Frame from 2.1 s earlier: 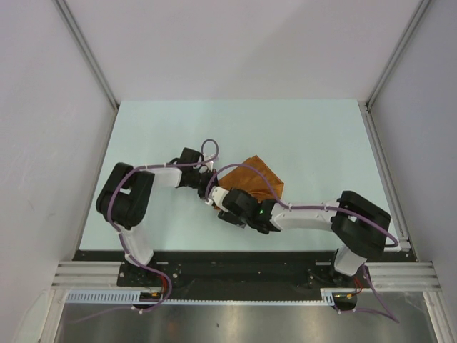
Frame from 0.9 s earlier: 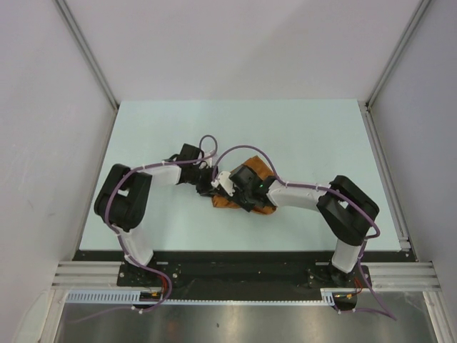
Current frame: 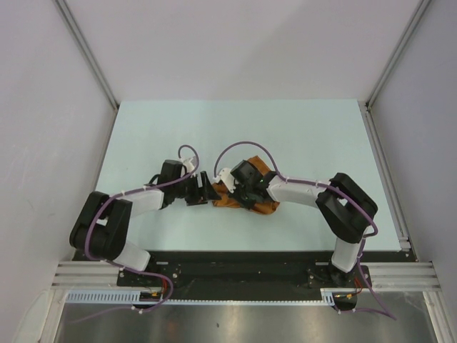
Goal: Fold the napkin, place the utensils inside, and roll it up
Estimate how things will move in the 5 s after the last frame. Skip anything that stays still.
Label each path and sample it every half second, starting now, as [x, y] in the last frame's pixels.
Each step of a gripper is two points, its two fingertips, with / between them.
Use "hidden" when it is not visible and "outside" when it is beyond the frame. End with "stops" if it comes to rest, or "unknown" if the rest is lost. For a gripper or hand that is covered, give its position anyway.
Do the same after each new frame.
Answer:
orange napkin: [250, 189] [250, 190] [251, 190] [249, 196] [251, 198] stops
robot's left gripper: [208, 201]/[220, 198] [219, 198]/[220, 198] [221, 195]/[221, 195] [204, 186]/[216, 182] [208, 191]/[222, 193] [203, 199]/[220, 202] [211, 209]/[226, 206] [218, 205]/[222, 204] [221, 203]/[221, 203] stops
robot's right gripper: [241, 207]/[242, 205] [241, 206]/[241, 205] [240, 208]/[242, 205] [239, 209]/[239, 209] [239, 215]/[239, 215] [240, 214]/[240, 214] [240, 214]/[240, 214] [240, 214]/[240, 214] [239, 202]/[247, 201] [245, 224]/[256, 210] [250, 227]/[260, 214]

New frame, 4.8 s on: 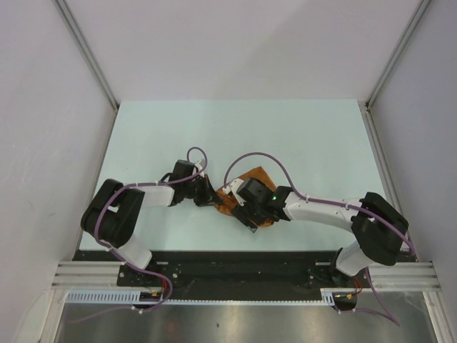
robot's left gripper: [222, 202]/[222, 202] [222, 202]/[222, 202] [212, 188]/[223, 184] [205, 189]/[219, 186] [216, 192]/[224, 190] [222, 193]/[222, 193] [222, 193]/[222, 193] [222, 193]/[222, 193] [222, 192]/[222, 192] [210, 182]/[223, 177] [210, 181]/[223, 177]
robot's right gripper: [248, 225]/[259, 210] [254, 221]/[258, 217] [252, 219]/[253, 218] [250, 220]/[251, 220] [249, 220]/[250, 221] [247, 214]/[257, 213] [240, 222]/[251, 208] [245, 221]/[253, 211] [247, 217]/[251, 212] [246, 216]/[248, 214] [244, 216]/[244, 216]

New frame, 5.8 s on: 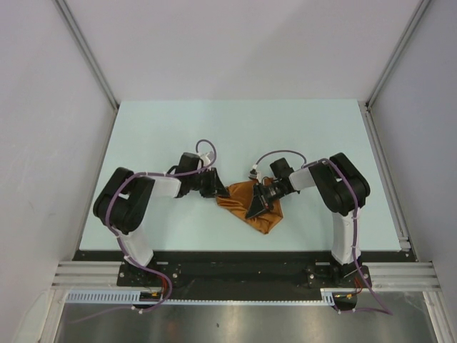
orange napkin: [253, 204] [253, 206] [253, 206] [253, 205] [249, 210] [247, 214] stops
robot's left gripper: [227, 195]/[229, 195] [229, 196]/[229, 196] [229, 196]/[229, 196] [228, 196]/[228, 196] [205, 180]/[219, 176] [208, 196]/[222, 194] [219, 195]/[229, 194] [226, 199]/[226, 199] stops
robot's right gripper: [246, 218]/[247, 218] [244, 205]/[254, 203] [236, 222]/[247, 209] [241, 218]/[244, 213] [236, 220]/[237, 219] [233, 224]/[234, 224] [235, 224]/[236, 224] [236, 223]/[238, 223] [226, 211]/[238, 202] [228, 226]/[238, 212] [233, 225]/[236, 221]

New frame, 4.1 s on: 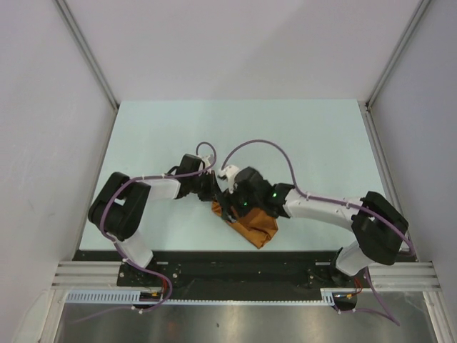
robot's left gripper: [226, 200]/[226, 200] [225, 200]/[225, 200] [225, 200]/[225, 200] [207, 192]/[221, 188] [211, 191]/[225, 190] [217, 200]/[230, 200] [226, 201]/[226, 201] [225, 202]/[225, 202] [225, 202]/[225, 202] [225, 202]/[225, 202] [217, 199]/[228, 196]
robot's right gripper: [223, 215]/[235, 204] [229, 228]/[239, 214] [233, 224]/[235, 221] [230, 225]/[231, 224] [235, 223]/[235, 223] [235, 223]/[236, 223] [235, 223]/[237, 222] [228, 206]/[239, 197] [229, 227]/[238, 211] [233, 222]/[239, 213] [234, 218]/[236, 217]

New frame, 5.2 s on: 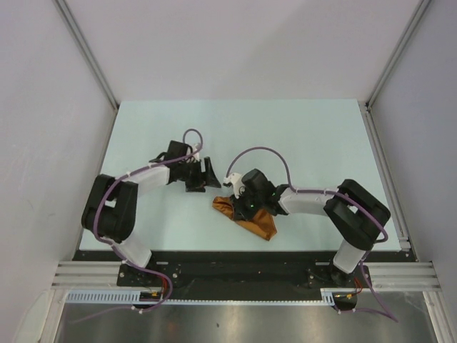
orange napkin: [249, 216] [244, 224] [246, 224] stops
robot's left gripper: [206, 190]/[220, 186] [198, 190]/[212, 187] [213, 197]/[227, 199] [218, 202]/[231, 204] [226, 205]/[226, 205] [227, 206]/[227, 206] [224, 207]/[231, 207] [207, 194]/[224, 193] [215, 198]/[227, 198] [226, 201]/[226, 201] [226, 203]/[226, 203]
robot's right gripper: [234, 218]/[235, 217] [228, 226]/[229, 226] [236, 220]/[236, 220] [236, 221]/[236, 221] [236, 219]/[239, 219] [231, 222]/[241, 212] [235, 224]/[241, 217] [239, 220]/[241, 219] [239, 220]/[241, 219] [239, 220]/[242, 218] [234, 216]/[244, 207]

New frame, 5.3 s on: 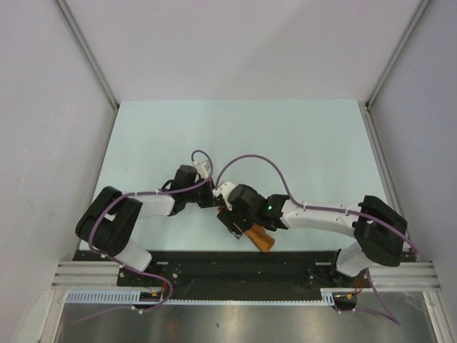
orange napkin: [248, 223] [249, 223] [250, 221] [252, 218] [254, 218] [256, 218] [256, 218] [257, 216] [259, 213] stops
robot's left gripper: [226, 203]/[226, 203] [226, 203]/[226, 203] [223, 194]/[232, 192] [222, 197]/[233, 195] [237, 204]/[238, 203] [240, 203]/[240, 203] [241, 203]/[241, 203] [242, 202]/[242, 202] [239, 195]/[244, 193] [220, 183]/[231, 179] [202, 176]/[215, 171]
robot's right gripper: [230, 229]/[241, 216] [236, 228]/[242, 219] [241, 220]/[245, 217] [246, 216]/[249, 215] [247, 215]/[251, 214] [243, 204]/[257, 197] [238, 225]/[249, 210] [243, 224]/[253, 210] [247, 217]/[258, 205] [244, 214]/[258, 201] [247, 215]/[262, 203]

